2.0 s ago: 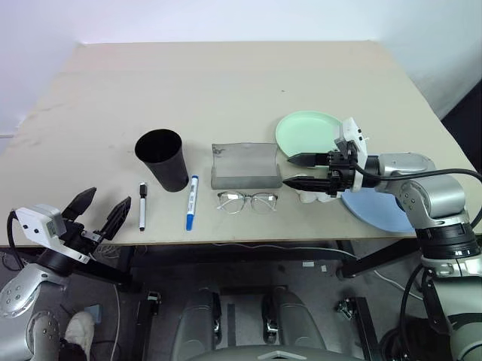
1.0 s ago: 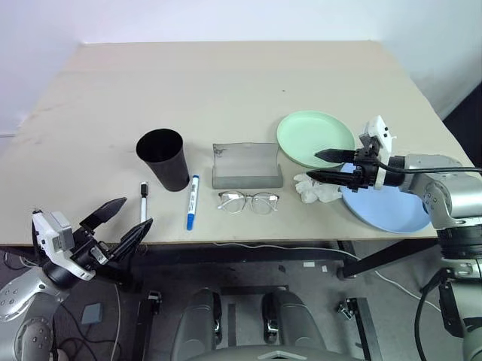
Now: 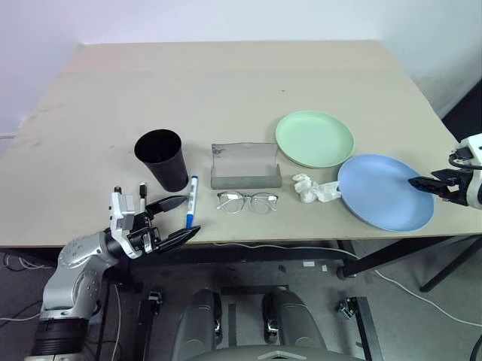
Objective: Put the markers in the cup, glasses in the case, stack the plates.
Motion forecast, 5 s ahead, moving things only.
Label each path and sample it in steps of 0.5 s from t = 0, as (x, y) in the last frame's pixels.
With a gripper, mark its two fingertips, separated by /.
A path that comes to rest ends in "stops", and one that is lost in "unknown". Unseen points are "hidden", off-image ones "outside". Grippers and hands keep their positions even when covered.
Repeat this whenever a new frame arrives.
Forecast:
blue plate: (386, 193) (386, 193) (401, 184) (397, 135) (338, 110) (319, 128) (314, 134) stops
crumpled white tissue: (316, 190) (316, 190) (316, 190) (316, 190) (316, 190) (316, 190) (316, 190) (316, 190) (316, 190) (311, 184) (312, 175)
left gripper: (188, 197)/(201, 226) (191, 199)/(203, 229) (195, 197)/(207, 226) (199, 195)/(211, 224) (201, 193)/(213, 222) (198, 192)/(213, 221) (196, 194)/(210, 223) (195, 194)/(211, 223) (193, 197)/(207, 227) stops
right gripper: (422, 182)/(408, 180) (419, 196)/(415, 193) (440, 174)/(437, 172) (442, 122)/(439, 120) (379, 104)/(376, 103) (356, 123)/(353, 121) (348, 127)/(343, 125) (346, 122)/(330, 124) (319, 159)/(310, 179) (308, 177)/(298, 188) (307, 173)/(302, 176)

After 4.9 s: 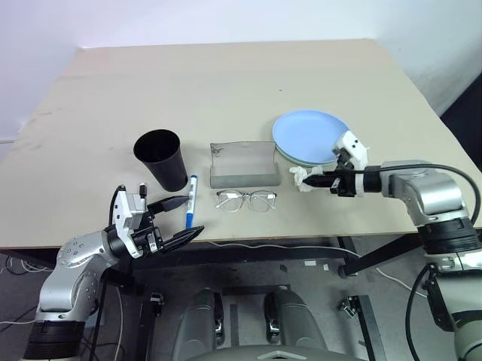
crumpled white tissue: (311, 178) (316, 161) (320, 144) (323, 133) (323, 133) (323, 133) (323, 133) (323, 133) (323, 133) (323, 133) hidden
eyeglasses: (247, 202) (247, 202) (247, 202) (247, 202) (247, 202) (247, 202) (247, 202) (247, 202) (246, 202) (237, 166) (237, 162)
left gripper: (190, 197)/(205, 226) (190, 194)/(205, 223) (190, 191)/(206, 220) (190, 190)/(208, 219) (193, 193)/(210, 222) (195, 196)/(212, 225) (198, 198)/(215, 226) (199, 199)/(216, 227) (197, 202)/(214, 232) (195, 201)/(213, 229) (190, 202)/(209, 230)
right gripper: (305, 179)/(302, 181) (313, 147)/(302, 154) (320, 114)/(302, 126) (302, 100)/(284, 118) (281, 135)/(269, 154) (259, 170)/(254, 190) (245, 191)/(244, 211) (243, 194)/(243, 207) (243, 196)/(243, 202) (235, 162)/(234, 166) (235, 159)/(234, 163)

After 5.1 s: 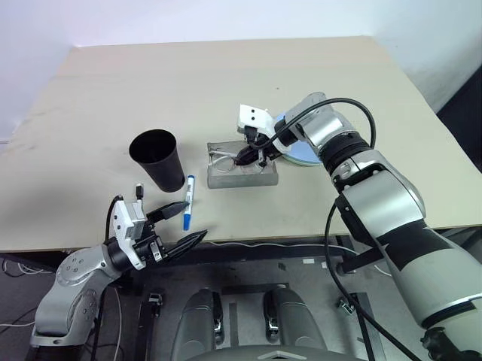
eyeglasses: (238, 163) (241, 171) (241, 176) (242, 179) (241, 179) (240, 178) (240, 178) (240, 178) (240, 178) (241, 176) (243, 174)
gray glasses case: (242, 165) (239, 165) (240, 165) (240, 170) (238, 171) (235, 172) (235, 172) (235, 172) (235, 172) (237, 171) (239, 169)
right gripper: (235, 160)/(235, 164) (239, 170)/(238, 174) (238, 174)/(237, 177) (240, 179)/(240, 183) (240, 180)/(241, 190) (241, 180)/(243, 196) (238, 177)/(240, 191) (235, 170)/(238, 184) (250, 167)/(253, 183) (262, 170)/(265, 185) (267, 175)/(268, 185)

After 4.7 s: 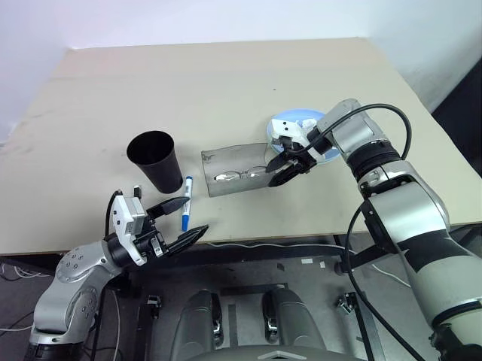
eyeglasses: (242, 174) (243, 173) (243, 177) (244, 186) (245, 195) (248, 198) (248, 197) (248, 197) (248, 197) (248, 197) hidden
gray glasses case: (239, 170) (240, 168) (240, 166) (242, 177) (243, 187) (246, 192) (246, 191) (246, 190) (246, 190) (246, 190) (247, 195)
left gripper: (190, 198)/(209, 225) (191, 198)/(209, 226) (192, 200)/(210, 227) (194, 201)/(212, 228) (195, 202)/(213, 229) (196, 202)/(214, 229) (196, 201)/(214, 227) (194, 200)/(213, 226) (187, 197)/(206, 223) (181, 196)/(200, 221) (173, 194)/(194, 218)
right gripper: (266, 171)/(268, 186) (268, 177)/(269, 185) (269, 184)/(269, 189) (273, 193)/(273, 199) (276, 202)/(276, 209) (276, 200)/(278, 209) (272, 190)/(277, 205) (264, 177)/(270, 194) (249, 161)/(252, 170) (236, 156)/(236, 158) (239, 175)/(240, 177)

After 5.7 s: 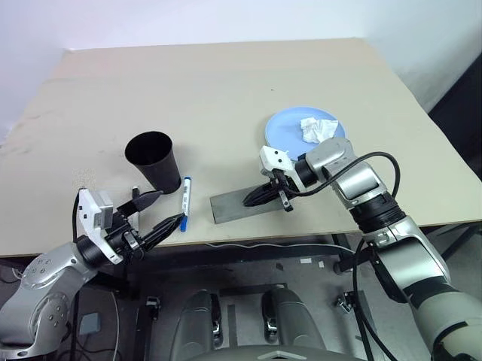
marker with black cap: (136, 209) (136, 209) (136, 209) (134, 209) (134, 209) (113, 216) (81, 190) (99, 105) (119, 84) (135, 116) (150, 149)
left gripper: (163, 191)/(185, 214) (142, 195)/(170, 209) (123, 200)/(156, 205) (126, 206)/(148, 207) (131, 208)/(145, 207) (111, 208)/(117, 209) (78, 182)/(84, 183) (95, 97)/(103, 98) (111, 69)/(123, 71) (119, 84)/(139, 91) (126, 99)/(155, 111)
right gripper: (243, 202)/(244, 205) (238, 194)/(239, 197) (234, 185)/(235, 188) (235, 182)/(236, 185) (237, 178)/(237, 180) (236, 175)/(236, 178) (236, 171)/(236, 173) (235, 154)/(235, 156) (235, 150)/(235, 153) (237, 152)/(237, 155) (239, 153)/(239, 156)

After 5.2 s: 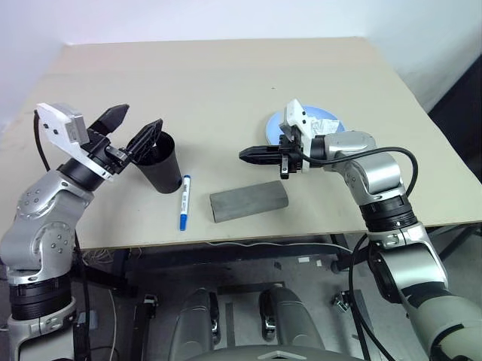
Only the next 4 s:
marker with blue cap: (185, 204) (185, 204) (185, 204) (187, 203) (191, 201) (190, 202) (189, 204) (183, 172) (180, 134)
left gripper: (129, 105)/(162, 119) (135, 139)/(171, 155) (150, 178)/(186, 194) (165, 196)/(196, 208) (177, 196)/(207, 205) (181, 198)/(204, 205) (183, 203)/(191, 208) (178, 172)/(188, 176) (177, 136)/(187, 139)
right gripper: (240, 154)/(240, 157) (239, 149)/(239, 152) (240, 146)/(240, 149) (242, 147)/(242, 150) (244, 152)/(244, 154) (244, 152)/(244, 154) (243, 153)/(243, 155) (245, 149)/(245, 152) (246, 145)/(246, 148)

